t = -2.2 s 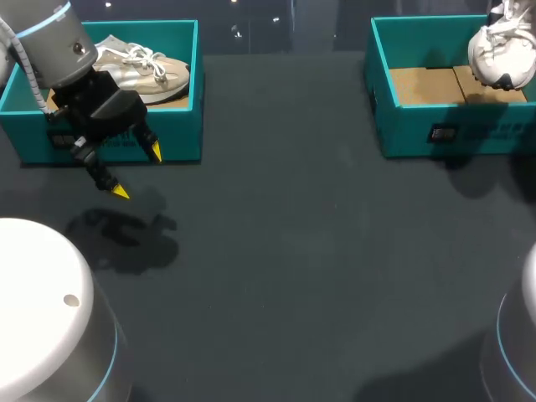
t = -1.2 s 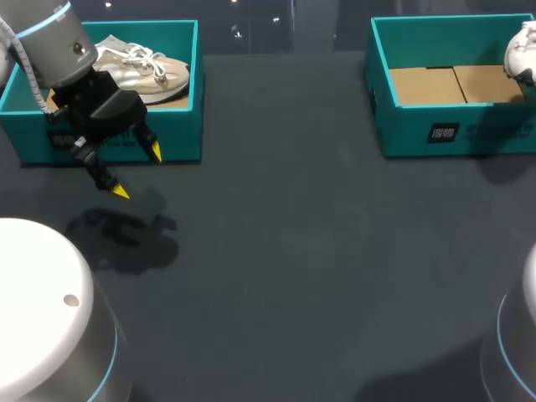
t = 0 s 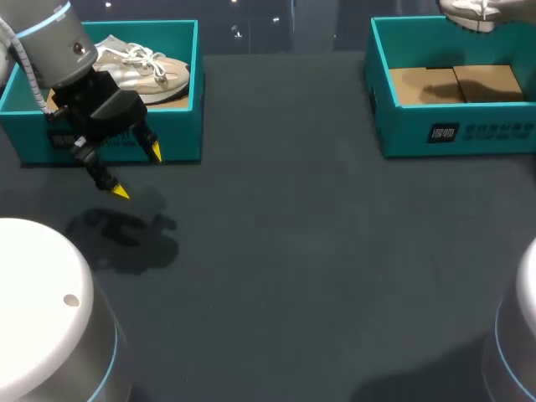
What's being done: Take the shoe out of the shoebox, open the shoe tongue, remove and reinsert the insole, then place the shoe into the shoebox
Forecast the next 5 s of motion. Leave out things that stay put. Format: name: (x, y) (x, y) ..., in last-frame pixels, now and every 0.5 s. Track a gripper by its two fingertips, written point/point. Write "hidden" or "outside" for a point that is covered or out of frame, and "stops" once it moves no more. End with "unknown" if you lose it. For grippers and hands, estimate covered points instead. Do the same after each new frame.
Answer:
white sneaker: (498, 8) (492, 30) (485, 51) (478, 72) (474, 81) (471, 86) (471, 93) (472, 97) (473, 99) stops
robot's right gripper: outside outside outside outside outside outside (534, 85)/outside (534, 88)/outside (531, 97)/outside (531, 103)/outside (528, 107)/(534, 106)

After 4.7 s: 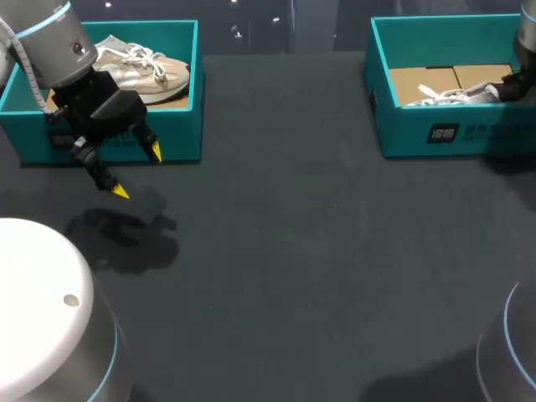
robot's left gripper: (154, 164)/(126, 198) (154, 164)/(126, 198) (154, 164)/(126, 198) (154, 165)/(126, 198) (154, 165)/(126, 198) (154, 164)/(126, 198) (138, 152)/(105, 183) (89, 111)/(42, 130) (69, 97)/(19, 106) (56, 68)/(9, 72) (63, 48)/(19, 46)
robot's right gripper: (529, 104)/(534, 103) (524, 110)/outside (518, 107)/outside (513, 98)/outside (517, 80)/outside (530, 72)/outside stops

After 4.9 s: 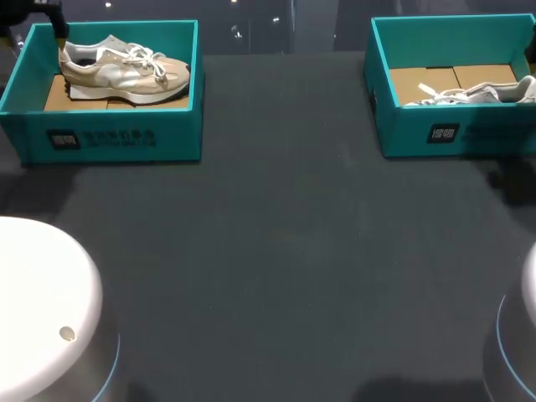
beige sneaker: (124, 73) (124, 73) (124, 73) (124, 73) (124, 73) (124, 73) (123, 73) (118, 66) (110, 36) (103, 9) (95, 1)
robot's left gripper: (60, 49)/(15, 48) (68, 45)/(28, 41) (78, 49)/(42, 46) (78, 55)/(47, 52) (76, 66)/(48, 62) (79, 70)/(52, 67) (72, 74)/(59, 72) (63, 73)/(57, 72) (51, 39)/(44, 39) outside outside

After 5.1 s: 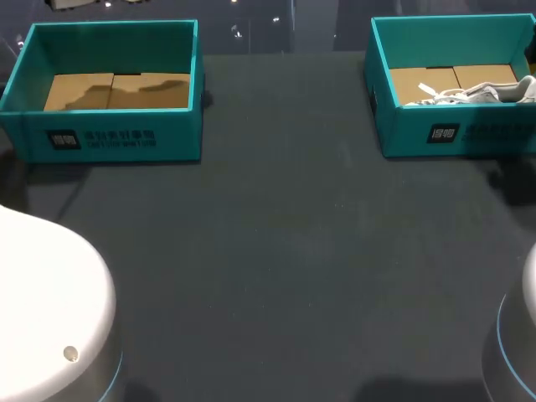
beige sneaker: (94, 1) (124, 5) (152, 10) (206, 66) (251, 115) (262, 135) (305, 217) (313, 232) (320, 247) (324, 252) (324, 252)
robot's left gripper: outside outside (66, 7)/(57, 6) (122, 68)/(113, 67) (165, 122)/(156, 121) (169, 136)/(160, 135) (214, 205)/(205, 204) (226, 231)/(218, 230) (241, 241)/(233, 240) (246, 243)/(239, 242) (260, 243)/(235, 240)

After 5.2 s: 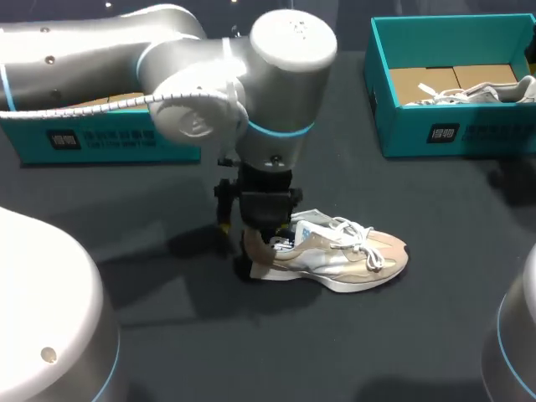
robot's left gripper: (270, 231)/(230, 231) (234, 198)/(184, 212) (220, 194)/(178, 220) (211, 194)/(186, 230) (199, 206)/(189, 241) (189, 213)/(187, 251) (190, 222)/(188, 261) (209, 223)/(206, 261) (217, 222)/(214, 259) (241, 228)/(239, 265) (255, 229)/(253, 264)

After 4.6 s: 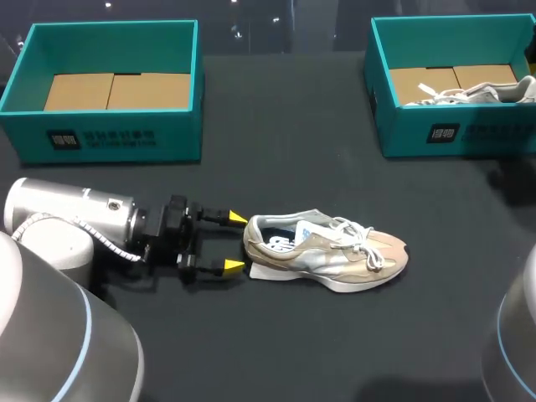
robot's left gripper: (245, 229)/(243, 266) (258, 229)/(256, 265) (272, 232)/(269, 268) (283, 234)/(280, 270) stops
robot's right gripper: (531, 73)/outside (531, 73)/outside (531, 73)/outside (531, 73)/outside (531, 73)/outside (531, 73)/outside (531, 73)/outside (485, 106)/(534, 104) (448, 132)/(500, 130) (414, 151)/(465, 151) (354, 194)/(406, 188)

